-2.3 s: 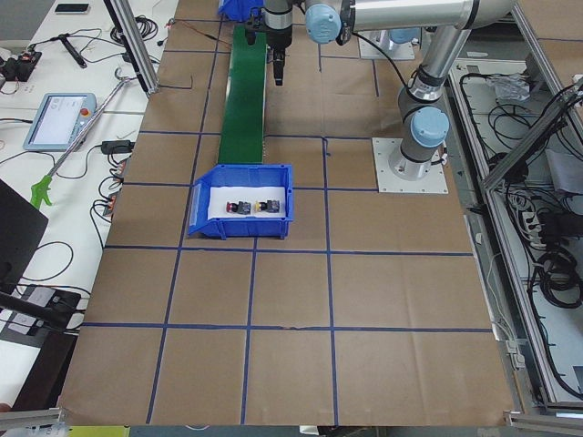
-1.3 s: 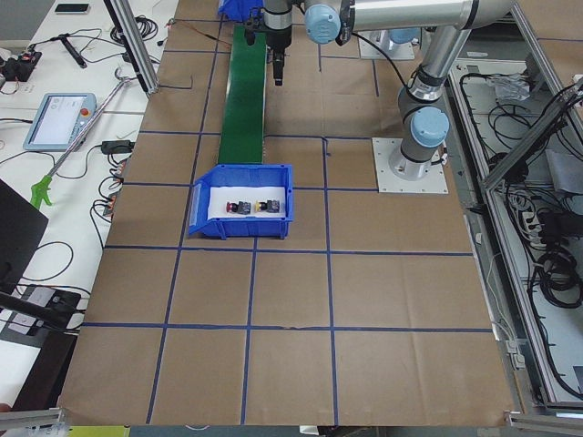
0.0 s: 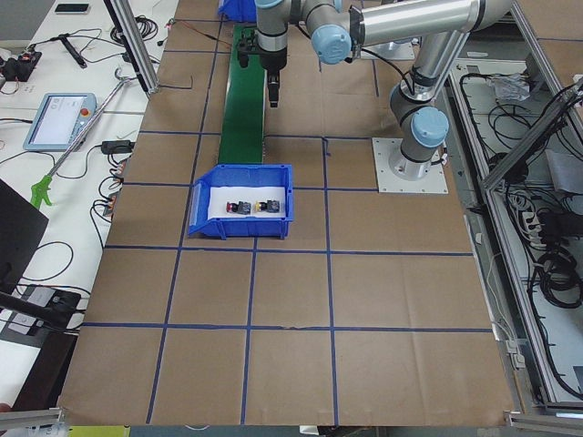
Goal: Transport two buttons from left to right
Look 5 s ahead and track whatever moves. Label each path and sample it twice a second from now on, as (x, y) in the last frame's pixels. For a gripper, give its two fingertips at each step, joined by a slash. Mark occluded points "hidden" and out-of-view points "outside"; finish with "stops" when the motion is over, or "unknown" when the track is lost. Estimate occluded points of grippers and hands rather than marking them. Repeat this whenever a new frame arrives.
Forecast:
yellow push button: (267, 207) (267, 207) (267, 207) (267, 207) (267, 207) (267, 207) (266, 206) (264, 205) (261, 199) (251, 177) (241, 155)
robot's left gripper: (274, 106)/(274, 86) (276, 144)/(276, 121) (274, 178)/(273, 153) (268, 196)/(268, 172) (267, 207)/(267, 184) (267, 214)/(267, 192) (270, 216)/(270, 195) (269, 212)/(269, 201) (263, 207)/(263, 196) (257, 190)/(258, 179) (244, 162)/(246, 151)

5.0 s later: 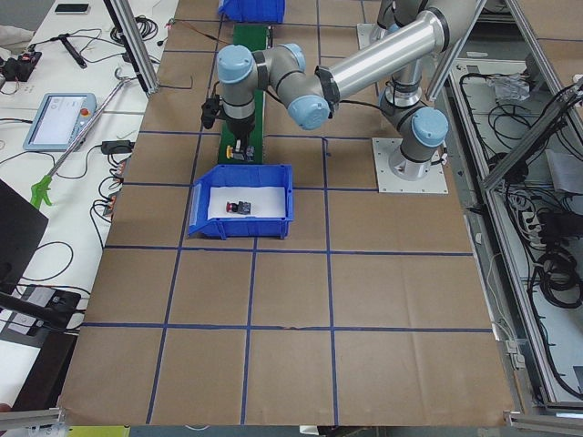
yellow push button: (240, 153) (242, 145) (244, 137) (244, 133) (241, 134) (240, 133) (240, 129) (240, 125) (241, 120) (241, 116) (242, 112)
robot's left gripper: (243, 159)/(245, 148) (244, 129)/(246, 121) (248, 132)/(250, 124) (247, 141)/(249, 133) (243, 140)/(244, 132) (240, 139)/(242, 126) (238, 120)/(241, 102) (244, 104)/(247, 85) (240, 113)/(244, 93) (233, 146)/(240, 124) (238, 179)/(243, 155)

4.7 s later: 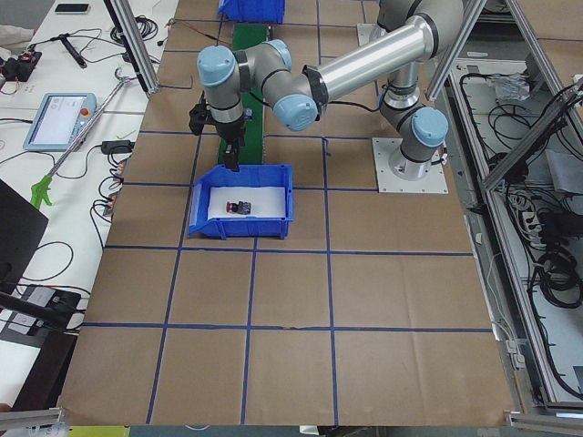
yellow push button: (241, 114) (242, 110) (242, 106) (242, 102) (243, 98) (243, 95) (243, 92) (243, 89) hidden hidden hidden
red push button: (239, 208) (239, 208) (239, 208) (239, 208) (239, 208) (239, 208) (238, 206) (239, 193) (241, 170) (243, 142) (246, 123)
robot's left gripper: (236, 168)/(241, 145) (236, 185)/(240, 161) (234, 198)/(238, 175) (238, 210)/(241, 187) (239, 217)/(242, 194) (238, 216)/(241, 196) (237, 211)/(238, 201) (236, 200)/(237, 190) (244, 175)/(245, 165) (244, 147)/(245, 137) (247, 122)/(248, 114)

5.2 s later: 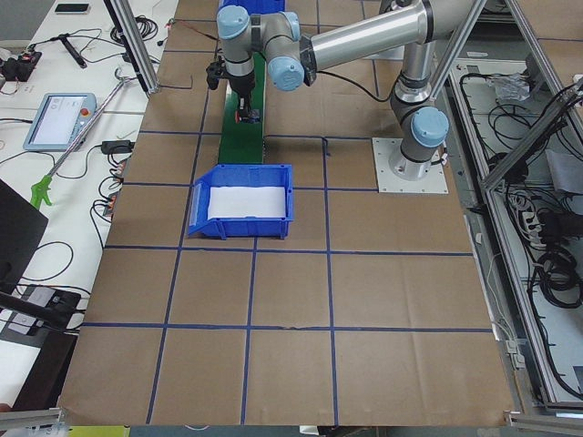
red push button: (248, 117) (244, 126) (241, 135) (240, 139) (241, 136) (241, 131) (242, 127) (242, 122) (242, 118) (243, 114) (243, 110)
robot's left gripper: (248, 121)/(249, 113) (245, 132)/(247, 124) (240, 141)/(242, 133) (239, 143)/(242, 135) (232, 138)/(237, 121) (242, 114)/(245, 95) (270, 89)/(271, 71) (274, 86)/(275, 68) (269, 83)/(269, 65) stops
robot's right gripper: outside outside (276, 1)/outside (269, 7)/outside (254, 19)/(254, 6) (249, 32)/(249, 23) (244, 42)/(245, 31) (245, 44)/(247, 33) (248, 47)/(250, 35) (250, 52)/(252, 40) (248, 43)/(249, 37)

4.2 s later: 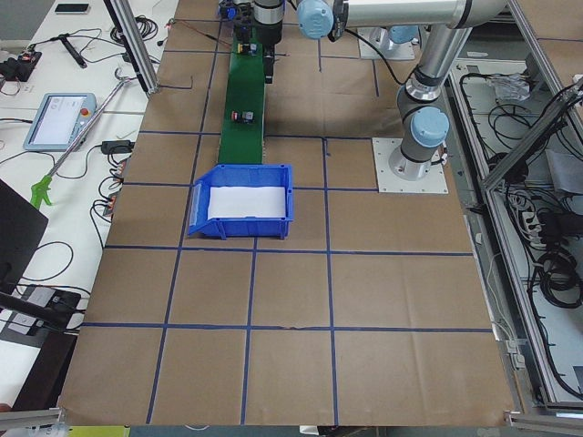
red push button: (242, 117) (243, 112) (243, 108) (243, 104) (244, 100) (244, 96) (244, 92) (244, 88) (245, 84) (245, 80) (246, 76)
robot's right gripper: (249, 49)/(252, 38) (250, 51)/(252, 41) (246, 33)/(246, 27) outside outside outside outside (270, 2)/outside (271, 4)/outside outside outside

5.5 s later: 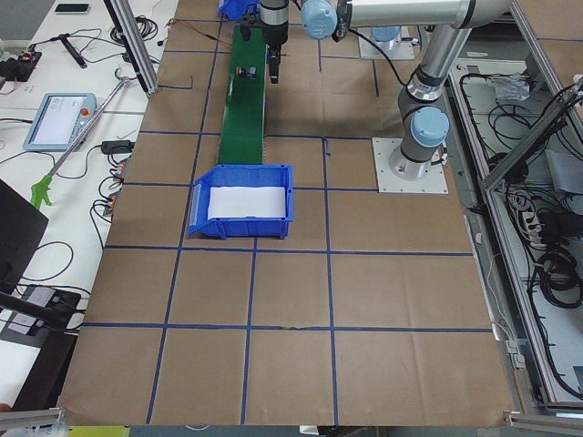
red push button: (246, 72) (246, 68) (247, 65) (247, 61) (247, 57) (248, 53) (248, 50) (248, 47) (249, 44) hidden hidden
robot's right gripper: outside outside outside outside outside (258, 17)/(261, 6) (250, 33)/(253, 21) (247, 42)/(249, 31) (248, 49)/(250, 38) (252, 46)/(253, 40) (251, 18)/(252, 12)

